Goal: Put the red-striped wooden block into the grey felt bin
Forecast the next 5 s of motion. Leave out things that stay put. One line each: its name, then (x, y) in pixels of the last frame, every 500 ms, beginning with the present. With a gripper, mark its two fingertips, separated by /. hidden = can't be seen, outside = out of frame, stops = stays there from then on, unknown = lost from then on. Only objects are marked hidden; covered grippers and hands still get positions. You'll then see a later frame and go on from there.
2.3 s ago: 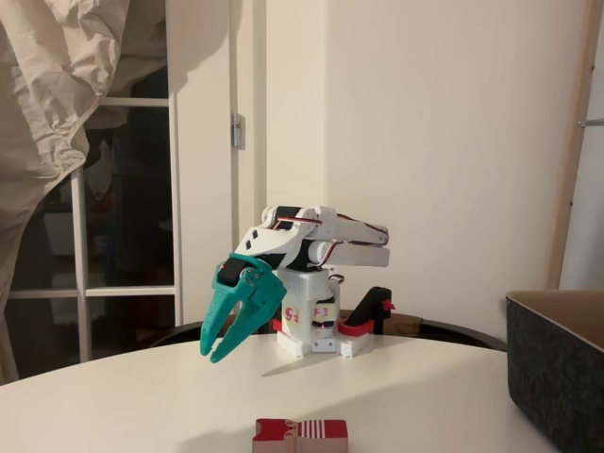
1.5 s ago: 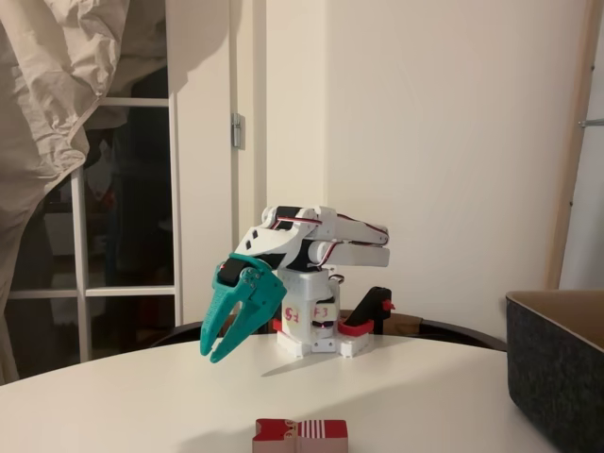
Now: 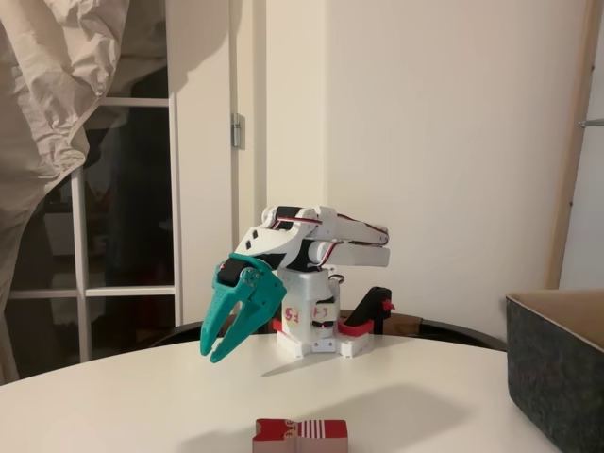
gripper: (171, 306)/(168, 302) (171, 306)/(167, 302) (174, 286)/(166, 277) (195, 184)/(179, 171) (254, 124)/(218, 107) (300, 196)/(247, 163) (333, 330)/(289, 318) (339, 356)/(294, 357) (345, 390)/(294, 397) (348, 439)/(294, 451) outside

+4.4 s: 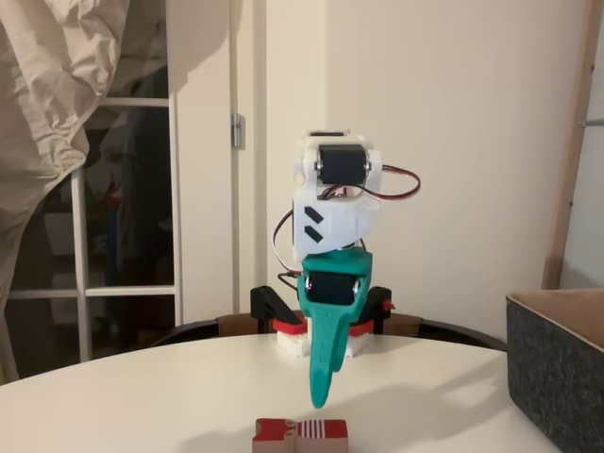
red-striped wooden block: (300, 439) (300, 439) (300, 439) (300, 439) (300, 439) (300, 439) (300, 439) (299, 438) (302, 437) (301, 417) (297, 387)
gripper: (348, 433)/(294, 445) outside outside outside outside outside outside outside outside outside (291, 434)/(273, 431)

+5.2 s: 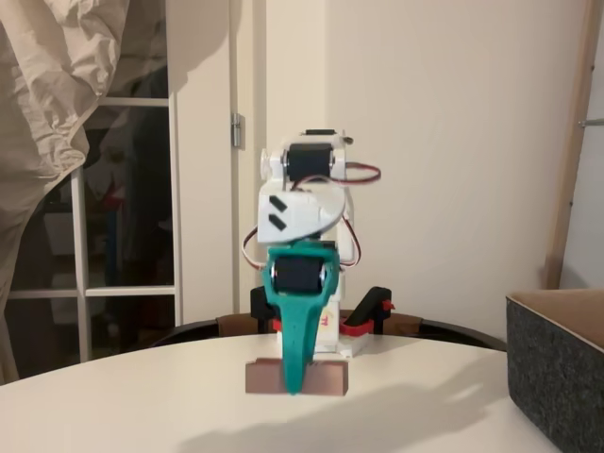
red-striped wooden block: (296, 377) (303, 320) (343, 259) (436, 207) hidden hidden hidden hidden hidden hidden hidden
gripper: (290, 406)/(272, 402) (301, 308)/(283, 298) (357, 204)/(341, 190) (479, 117)/(467, 99) outside outside outside outside outside outside outside

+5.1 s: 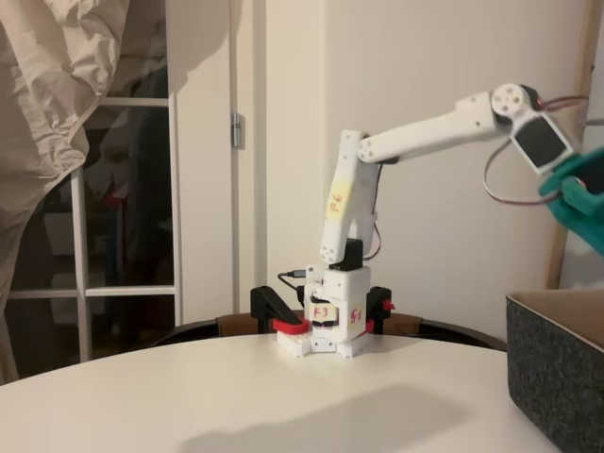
gripper: outside outside outside (138, 171)/(128, 163) (167, 256)/(165, 255) (185, 214)/(185, 213) (186, 304)/(186, 304) (189, 317)/(189, 317) stops

